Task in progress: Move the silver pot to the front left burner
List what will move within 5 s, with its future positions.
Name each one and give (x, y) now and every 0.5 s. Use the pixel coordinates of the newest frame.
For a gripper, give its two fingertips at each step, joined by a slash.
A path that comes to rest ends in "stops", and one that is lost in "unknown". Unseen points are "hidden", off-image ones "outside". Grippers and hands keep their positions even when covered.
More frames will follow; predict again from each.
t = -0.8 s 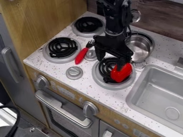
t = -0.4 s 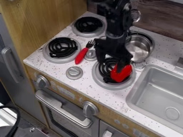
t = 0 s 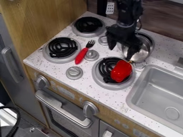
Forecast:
silver pot: (136, 49) (136, 49) (136, 49) (137, 49) (139, 50) (122, 33) (90, 28) (78, 35) (70, 40) (68, 42) (67, 43)
black robot gripper: (111, 49)/(128, 59) (113, 49)/(129, 58) (114, 48)/(130, 56) (117, 49)/(128, 54) (121, 49)/(125, 50) (108, 32)/(111, 33) (74, 28)/(77, 29) (62, 35)/(65, 36) (54, 39)/(57, 40) (51, 37)/(57, 39) (50, 18)/(67, 23)

